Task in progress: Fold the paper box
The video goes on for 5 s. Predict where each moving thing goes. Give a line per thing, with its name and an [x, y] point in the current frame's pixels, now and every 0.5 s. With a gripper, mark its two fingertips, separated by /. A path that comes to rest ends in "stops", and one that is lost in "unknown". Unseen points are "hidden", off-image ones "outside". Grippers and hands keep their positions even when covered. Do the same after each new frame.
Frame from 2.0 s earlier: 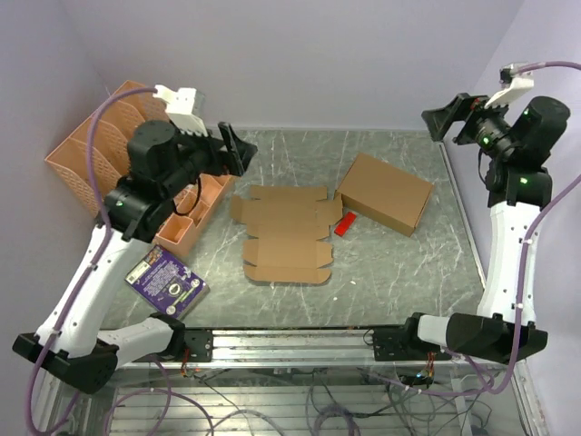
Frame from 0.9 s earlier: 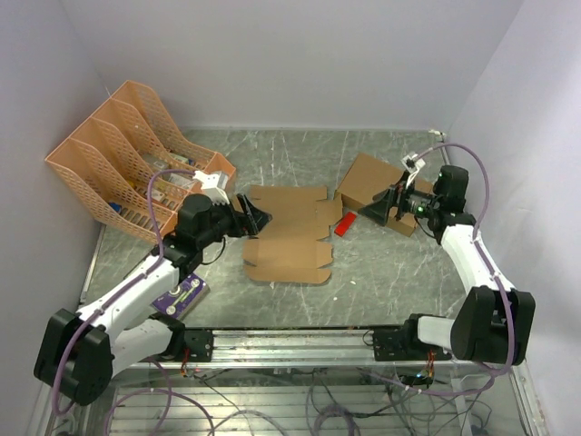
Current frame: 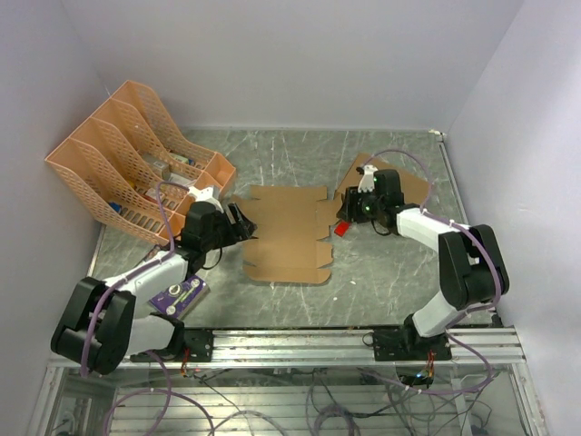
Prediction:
flat brown cardboard box blank: [287, 233] [290, 236] [297, 239] [303, 244] [308, 244] [312, 241] [313, 238] [313, 230] [309, 211] [301, 181] [295, 160]
robot's left gripper: [235, 231]/[254, 225] [236, 228]/[254, 224] [240, 211]/[258, 211] [249, 209]/[267, 213] [252, 199]/[270, 205] [254, 197]/[270, 207] [264, 192]/[277, 202] [275, 206]/[275, 206] [261, 203]/[261, 203] [246, 186]/[246, 186] [238, 179]/[238, 179]
robot's right gripper: [338, 214]/[348, 213] [337, 213]/[339, 213] [344, 200]/[345, 200] [344, 206]/[345, 205] [341, 195]/[342, 194] [341, 195]/[341, 194] [337, 187]/[338, 185] [332, 186]/[332, 185] [341, 185]/[351, 164] [357, 189]/[368, 180] [348, 179]/[352, 173]

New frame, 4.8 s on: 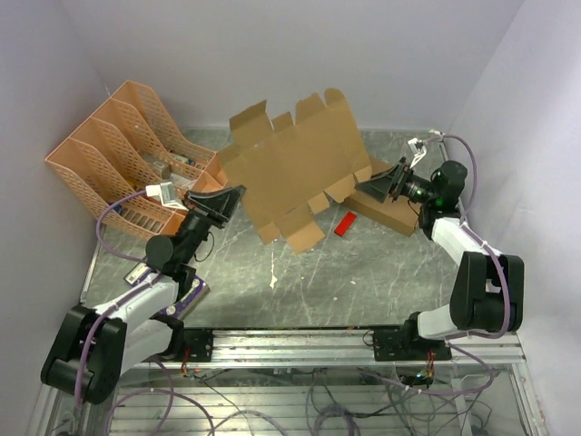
flat brown cardboard box blank: [296, 166] [293, 152] [291, 141] [302, 147] [319, 160] [320, 189] [322, 195] [322, 197] [321, 199] stops
robot's left gripper: [242, 185]/[242, 185] [237, 172]/[237, 172] [237, 168]/[237, 168] [241, 170]/[241, 170] [215, 185]/[219, 185] [209, 187]/[221, 191] [247, 178]/[259, 182] [268, 185]/[272, 186] [266, 178]/[266, 178] [278, 190]/[279, 190] [278, 200]/[279, 200]
robot's right gripper: [356, 184]/[363, 179] [342, 161]/[342, 160] [341, 138]/[339, 140] [343, 135]/[343, 135] [357, 147]/[357, 147] [353, 176]/[353, 176] [352, 183]/[353, 182] [352, 183]/[352, 182] [350, 187]/[350, 186] stops

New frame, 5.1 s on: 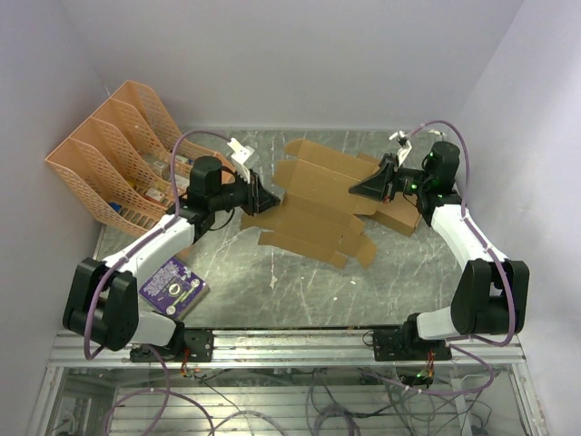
flat brown cardboard box blank: [319, 202] [319, 201] [322, 197] [321, 200] [320, 201] [316, 208] [318, 200] [319, 194] [319, 190] [319, 193] [331, 172]
robot's left gripper: [279, 200]/[280, 202] [283, 202]/[286, 206] [283, 203]/[286, 208] [284, 205]/[287, 217] [276, 199]/[278, 204] [260, 195]/[265, 206] [237, 168]/[246, 182] [270, 179]/[269, 197] [279, 188]/[276, 204] [281, 194]/[281, 194] [240, 158]/[243, 168]
robot's right gripper: [349, 189]/[349, 188] [348, 189]/[348, 188] [348, 191]/[348, 190] [346, 192]/[346, 191] [346, 193]/[346, 192] [346, 193]/[346, 191] [350, 178]/[350, 177] [351, 177]/[350, 176] [349, 175]/[349, 174] [346, 176]/[346, 175] [360, 169]/[360, 167]

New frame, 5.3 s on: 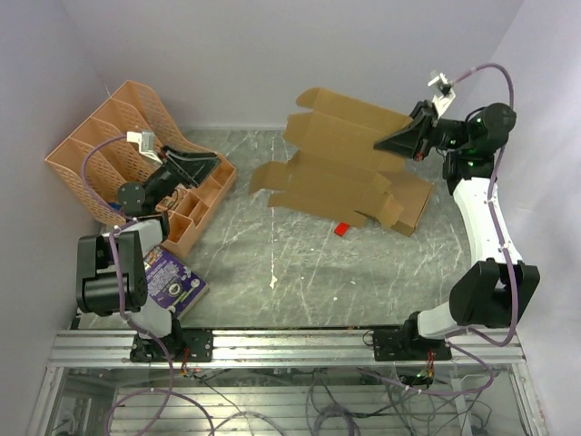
flat brown cardboard box blank: [338, 160] [341, 129] stops
robot's left gripper: [216, 155]/[221, 160] [261, 163]/[263, 169] [273, 162]/[274, 170] [265, 158]/[266, 167] [273, 166]/[272, 176] [279, 171]/[278, 180] [282, 174]/[282, 179] [272, 172]/[273, 178] [266, 167]/[267, 173] [268, 167]/[269, 177] [280, 172]/[280, 181]
robot's right gripper: [374, 144]/[374, 143] [388, 107]/[388, 106] [388, 107]/[388, 106] [387, 108]/[387, 107] [386, 108]/[386, 107] [385, 110]/[385, 109] stops

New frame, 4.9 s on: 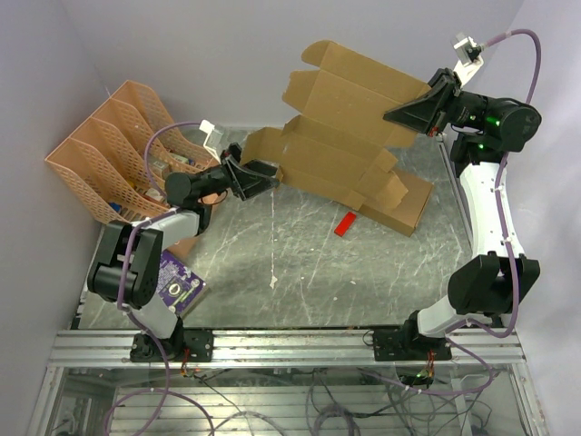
flat brown cardboard box blank: [340, 132] [340, 132] [340, 132] [340, 130] [340, 128] [340, 129] [343, 145] [336, 177] [325, 214] [331, 218] [334, 238]
robot's left gripper: [279, 172]/[279, 181] [282, 172]/[281, 176] [280, 170]/[281, 176] [282, 166]/[283, 176] [285, 164]/[285, 169] [285, 167]/[285, 167] [241, 179]/[246, 185] [214, 178]/[226, 182] [233, 207]/[245, 209] [243, 195]/[254, 197] [254, 199]/[265, 201]
robot's right gripper: [384, 113]/[384, 112] [384, 114]/[384, 113] [383, 115]/[383, 114] [384, 114]/[383, 113] [383, 113]/[383, 112] [383, 112]/[383, 112] [388, 118]/[388, 117] [360, 178]/[360, 177] [345, 214]/[345, 213] [348, 198]/[348, 197] [350, 214]/[350, 212]

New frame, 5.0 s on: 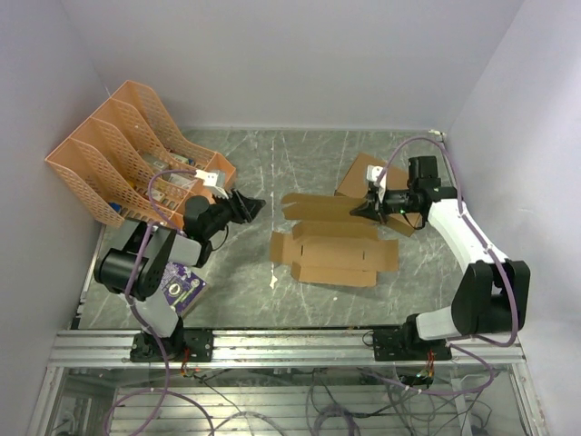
flat brown cardboard box blank: [334, 240] [332, 207] [322, 237] [320, 208] [307, 222] [302, 229] [303, 226] [313, 224] stops
robot's left gripper: [254, 200]/[264, 201] [238, 195]/[251, 195] [237, 199]/[250, 198] [235, 196]/[249, 194] [230, 202]/[243, 200] [224, 218]/[237, 216] [224, 224]/[238, 220] [222, 219]/[236, 216] [230, 209]/[244, 209] [239, 200]/[251, 201] [256, 203]/[267, 204]
robot's right gripper: [350, 212]/[351, 210] [349, 184]/[349, 182] [336, 214]/[336, 213] [335, 182]/[335, 181] [329, 220]/[329, 219] [327, 237]/[328, 235] [325, 231]/[326, 230] [334, 222]/[334, 220] [334, 229]/[335, 228] [337, 225]/[337, 224] [337, 224]/[337, 223]

